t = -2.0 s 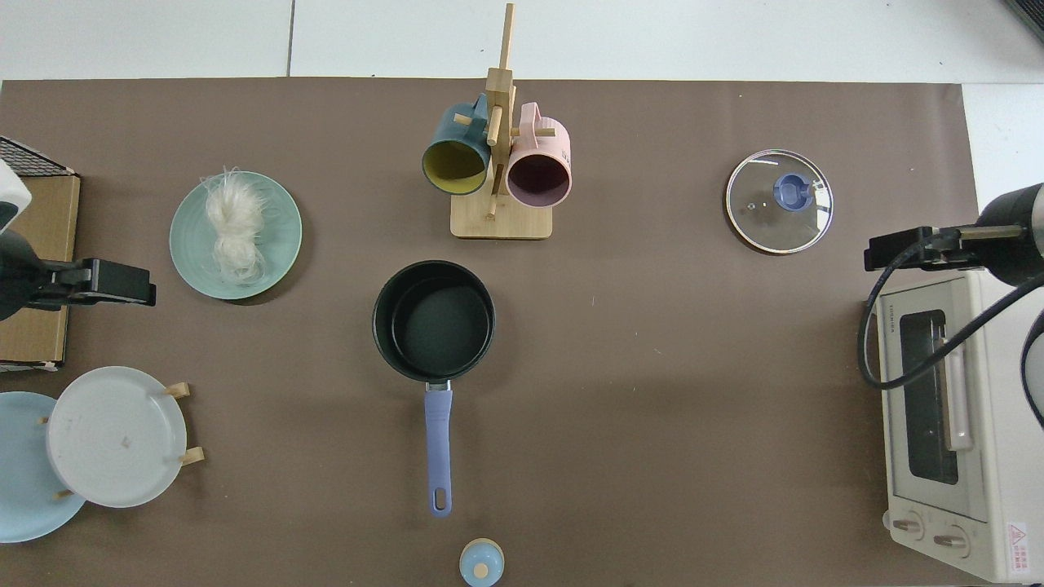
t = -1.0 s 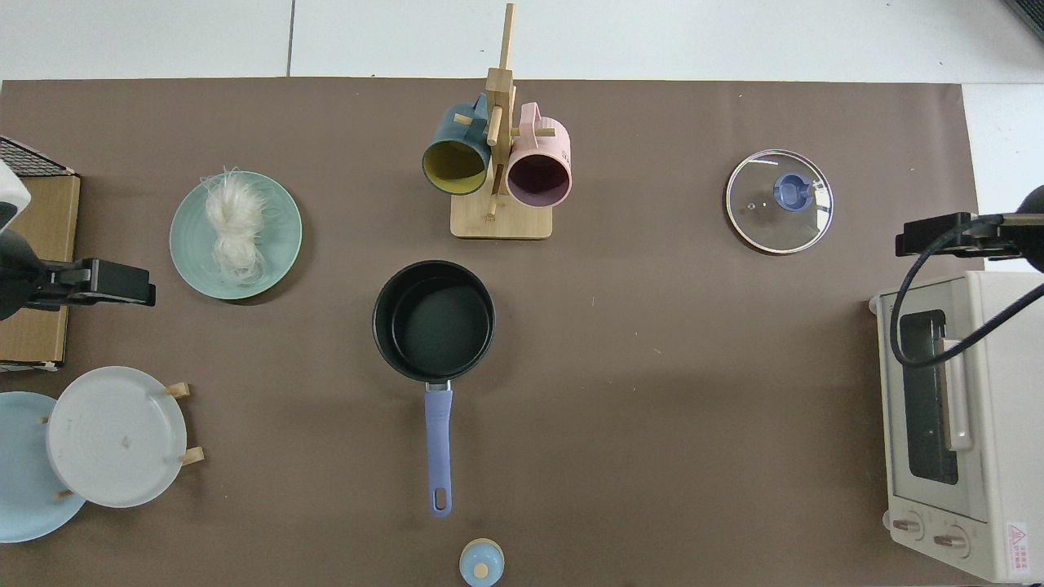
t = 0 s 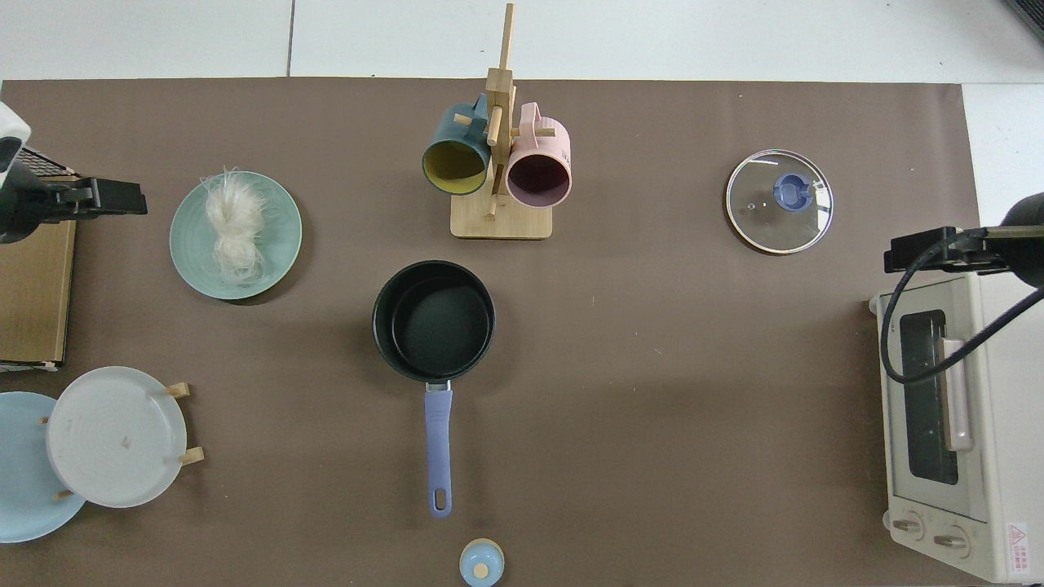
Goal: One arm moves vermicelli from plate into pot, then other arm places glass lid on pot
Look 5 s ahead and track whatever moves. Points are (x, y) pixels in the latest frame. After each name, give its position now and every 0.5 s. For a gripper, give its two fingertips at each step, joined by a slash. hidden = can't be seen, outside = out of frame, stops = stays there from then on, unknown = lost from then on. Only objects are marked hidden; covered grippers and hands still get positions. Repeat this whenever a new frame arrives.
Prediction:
white vermicelli bundle: (237, 228) (237, 228) (237, 228) (237, 229) (222, 226) (239, 235) (351, 286) (410, 315) (429, 329) (438, 325) (439, 320)
glass lid with blue knob: (778, 202) (778, 202) (778, 202) (778, 202) (778, 202) (778, 202) (778, 202) (778, 202) (783, 198) (801, 205) (746, 242)
robot's left gripper: (164, 190)/(87, 198) (244, 189)/(181, 193) (266, 210)/(207, 214) (262, 218)/(222, 222) (221, 199)/(193, 202) (323, 230)/(293, 237) (411, 275)/(383, 281) (436, 301)/(411, 306) (448, 313)/(423, 318) (451, 299)/(389, 311) (382, 237)/(312, 259)
robot's right gripper: (984, 275)/(897, 272) (980, 260)/(894, 257) (890, 177)/(822, 173) (849, 169)/(789, 166) (827, 178)/(770, 176) (817, 190)/(762, 189) (824, 190)/(767, 192) (814, 192)/(777, 194) (830, 176)/(792, 178) (857, 189)/(812, 193) (714, 256)/(664, 257)

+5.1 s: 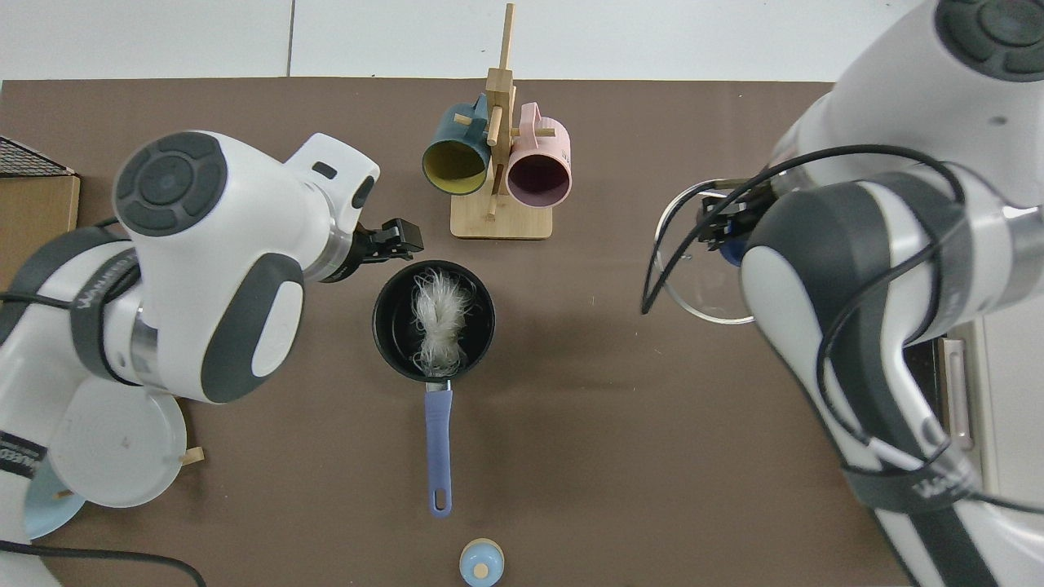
glass lid with blue knob: (726, 253) hidden hidden hidden hidden hidden hidden hidden hidden (432, 320) (432, 320)
robot's left gripper: (343, 224)/(270, 246) (227, 248)/(143, 250) (187, 249)/(102, 249) (184, 254)/(99, 256) (148, 269)/(63, 268) (135, 271)/(50, 270) stops
robot's right gripper: (649, 283)/(598, 283) (513, 334)/(464, 331) (470, 299)/(427, 296) (460, 294)/(418, 291) (458, 305)/(416, 303) (451, 321)/(409, 321) (453, 319)/(411, 319) stops

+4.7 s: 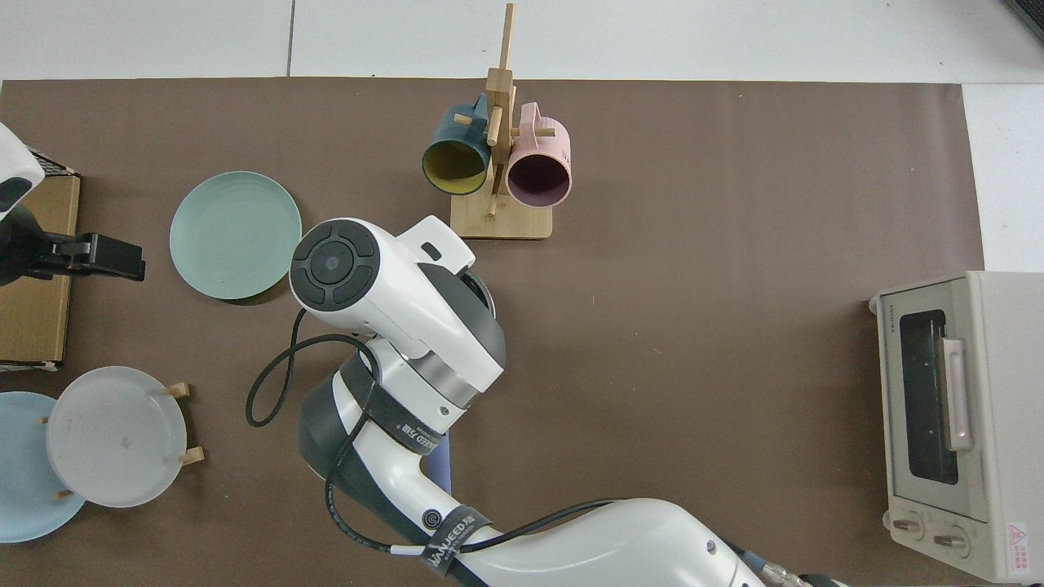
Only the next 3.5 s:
robot's right gripper: (454, 312)/(413, 312) (458, 311)/(410, 311) (464, 309)/(400, 309) (562, 285)/(488, 280) (756, 267)/(679, 264) (903, 229)/(822, 228) (959, 238)/(872, 234) (961, 255)/(877, 250)

